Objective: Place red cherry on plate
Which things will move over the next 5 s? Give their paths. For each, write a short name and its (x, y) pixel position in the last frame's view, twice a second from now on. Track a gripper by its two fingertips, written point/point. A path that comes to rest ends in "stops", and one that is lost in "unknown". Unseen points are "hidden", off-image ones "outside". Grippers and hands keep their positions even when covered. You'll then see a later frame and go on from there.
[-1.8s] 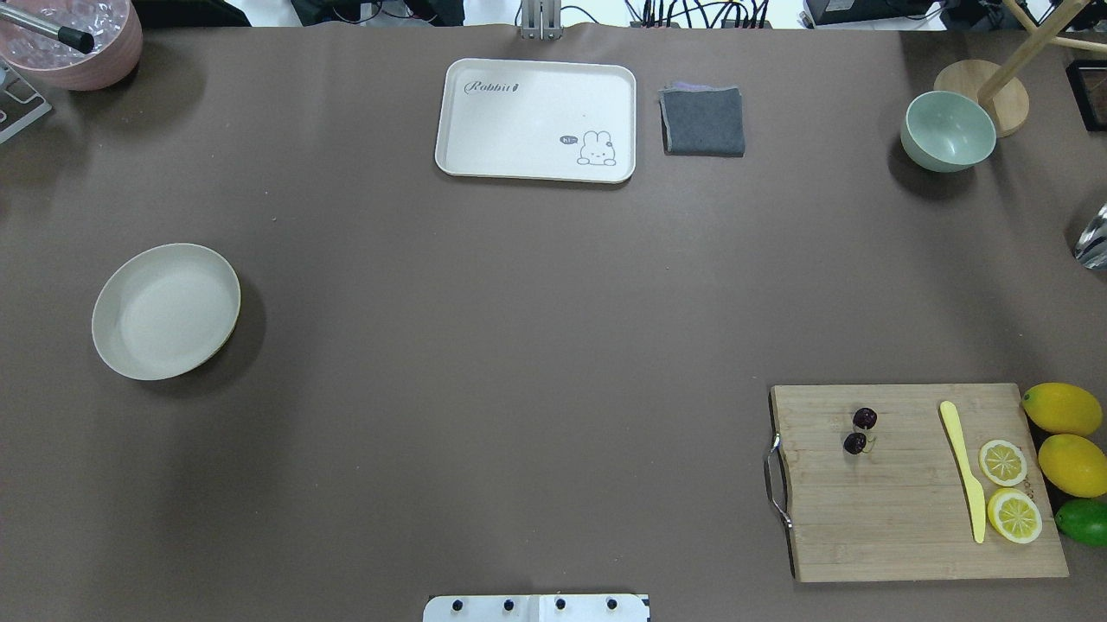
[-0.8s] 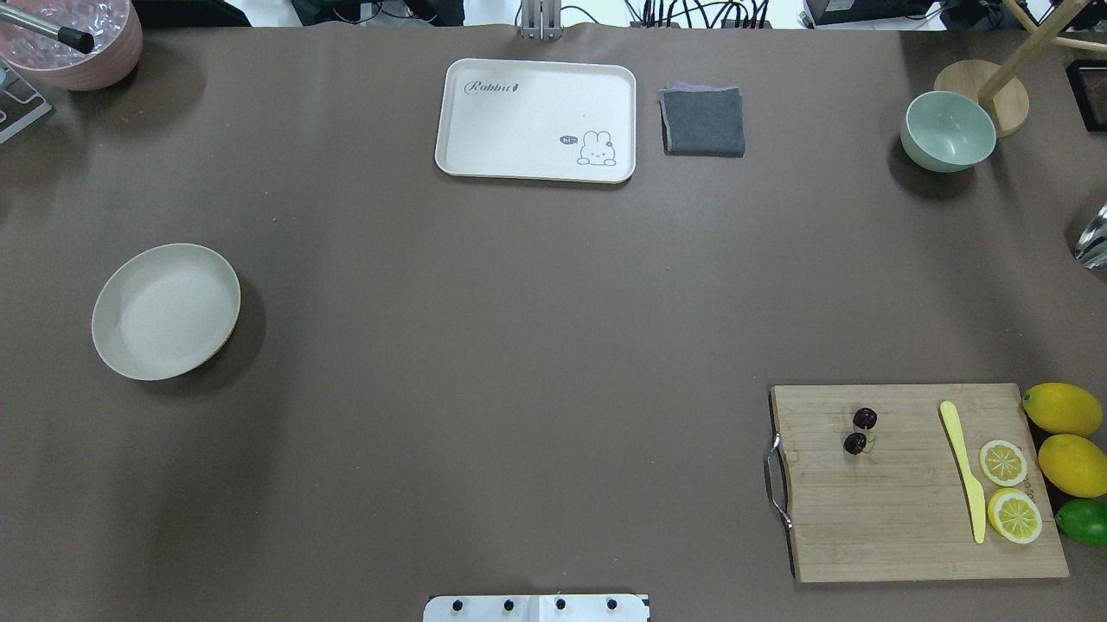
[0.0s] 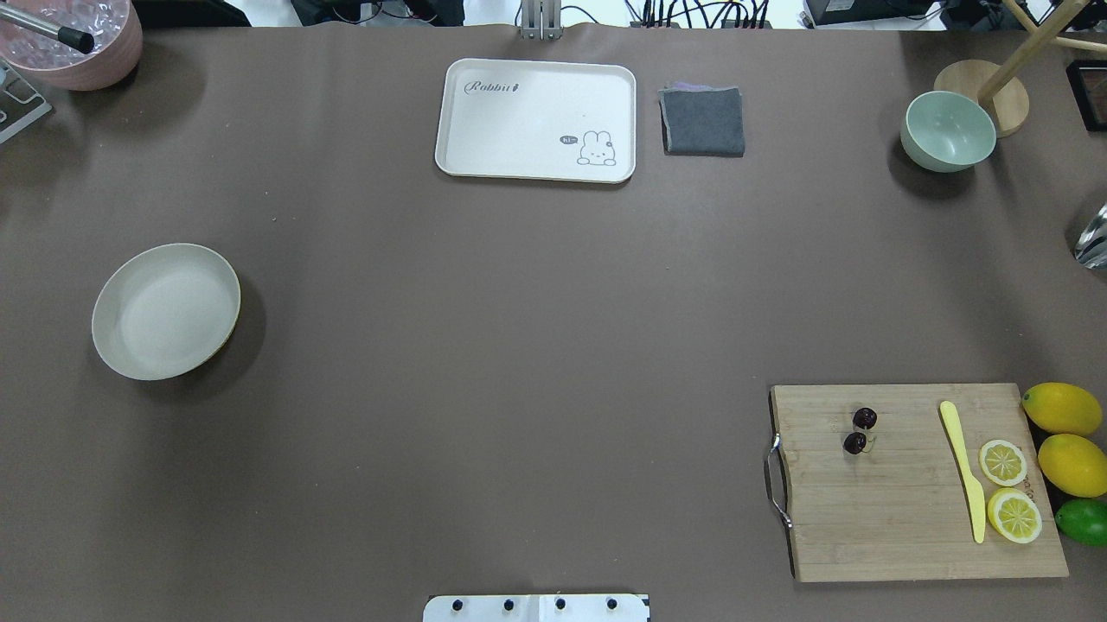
round cream plate: (166, 311) (166, 311) (166, 311) (166, 311) (166, 311) (166, 311) (166, 311) (171, 313) (173, 312) (202, 233) (329, 203)
robot's left gripper: outside outside (10, 220)/(57, 221) (60, 257)/(107, 257) (64, 293)/(108, 294) (75, 304)/(118, 306) (88, 307)/(128, 309) (107, 310)/(121, 311) (116, 316)/(118, 317) (137, 234)/(139, 234) (230, 160)/(233, 159)

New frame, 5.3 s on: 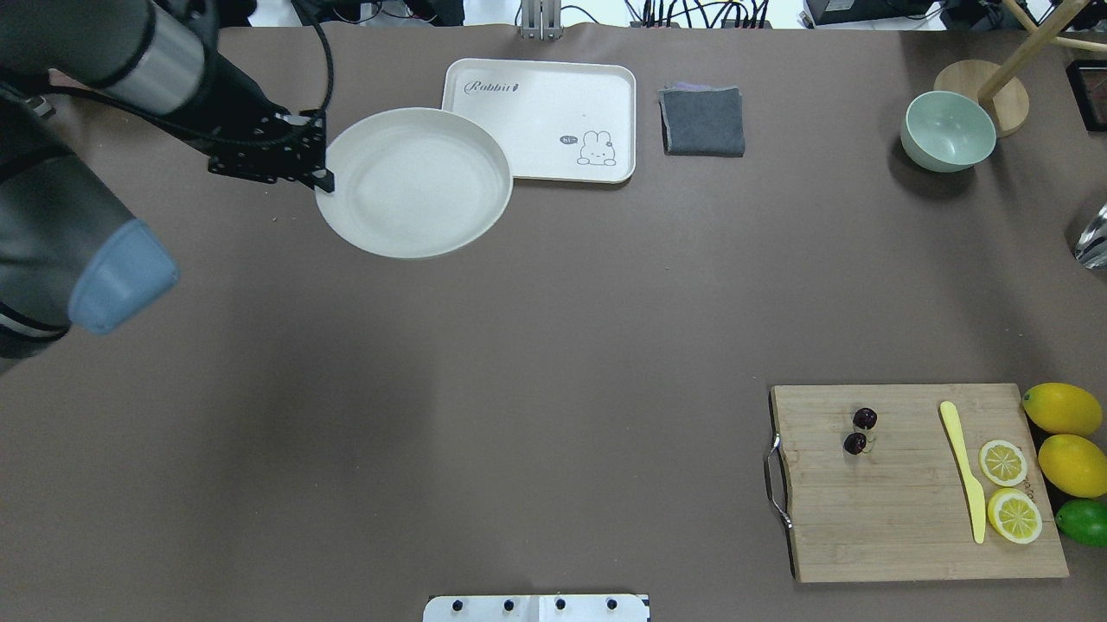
round cream plate: (415, 183) (509, 250) (536, 267) (538, 296) (537, 314) (531, 326) stops
robot's left gripper: (333, 190)/(337, 189) (435, 251)/(438, 250) (462, 267)/(465, 267) (467, 293)/(470, 292) (471, 311)/(473, 311) (465, 322)/(468, 322) (425, 324)/(469, 321) (316, 303)/(373, 299) (145, 248)/(198, 247) outside/(15, 193) outside

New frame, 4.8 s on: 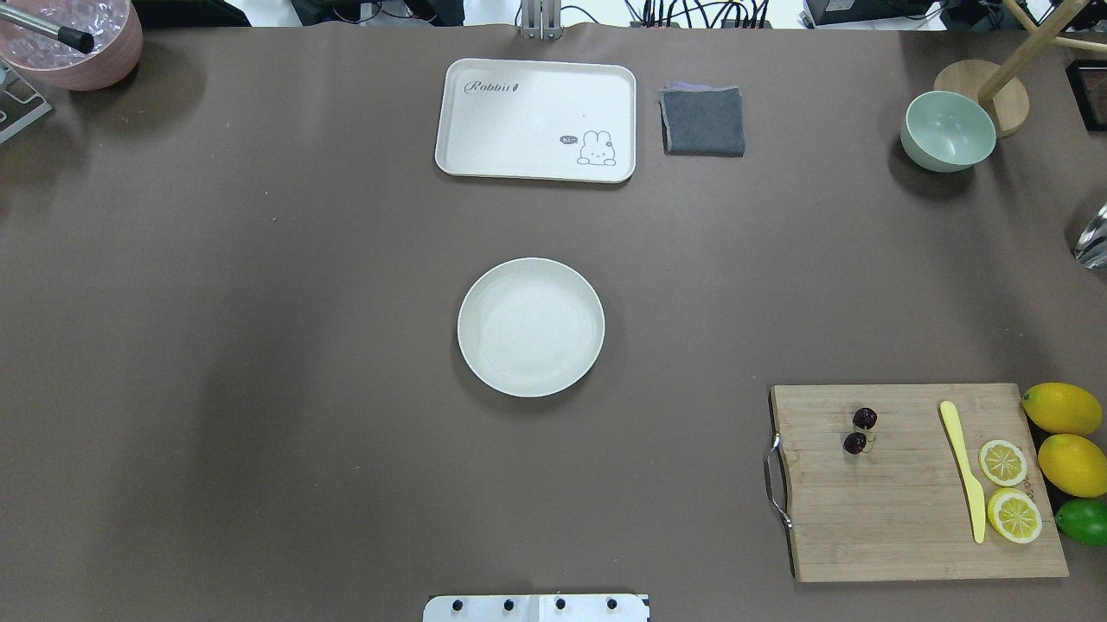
robot's right gripper: outside outside outside outside (1088, 229)/outside (960, 282)/(1038, 273) (872, 348)/(949, 343) (845, 405)/(917, 402) (843, 423)/(903, 421) (854, 435)/(869, 434) (852, 435)/(858, 435)

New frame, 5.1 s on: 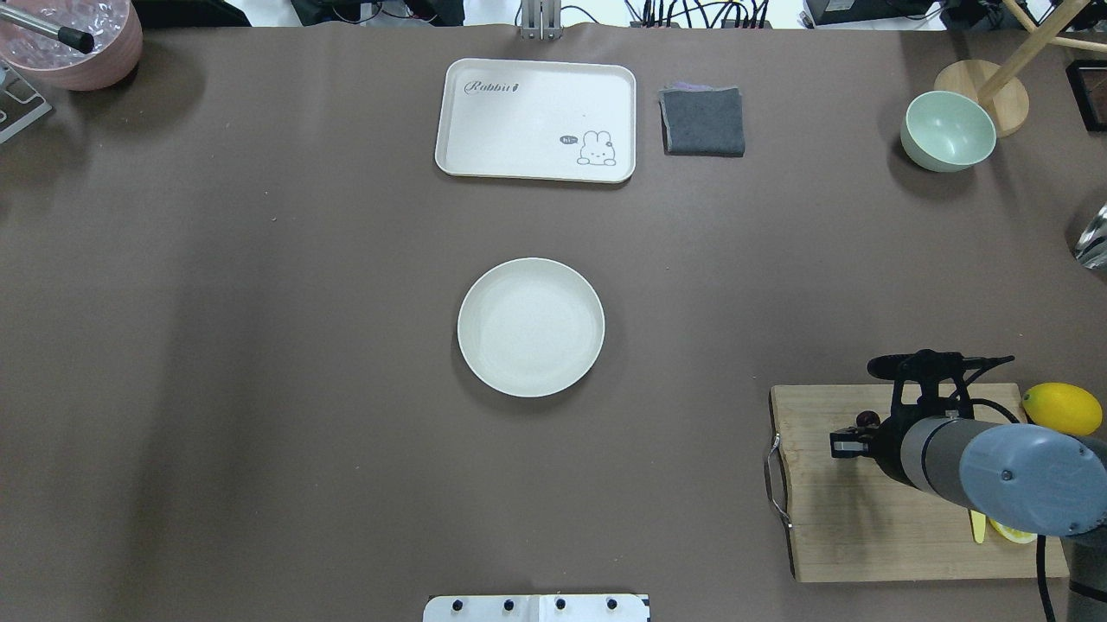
pair of dark red cherries: (860, 432) (861, 355) (862, 278) (828, 223) (640, 261) (578, 289) hidden hidden hidden hidden hidden
robot's right gripper: (853, 432)/(859, 431) (899, 358)/(903, 358) (936, 238)/(941, 238) (818, 221)/(823, 220) (629, 261)/(634, 260) (572, 290)/(577, 289) (529, 289)/(533, 288) (512, 329)/(516, 329) (513, 346)/(516, 345) (509, 332)/(524, 329) (528, 302)/(590, 290)

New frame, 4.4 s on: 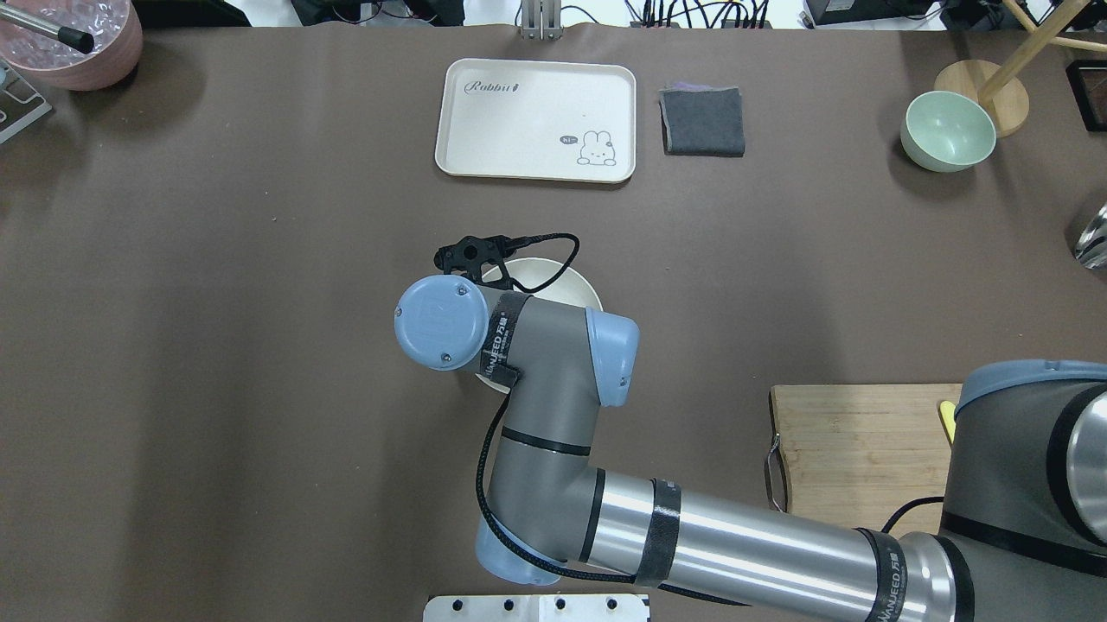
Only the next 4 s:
robot's right gripper: (514, 337)/(520, 335) (503, 314)/(556, 304) (661, 258)/(730, 240) (865, 237)/(932, 210) (1063, 252)/outside outside outside outside outside

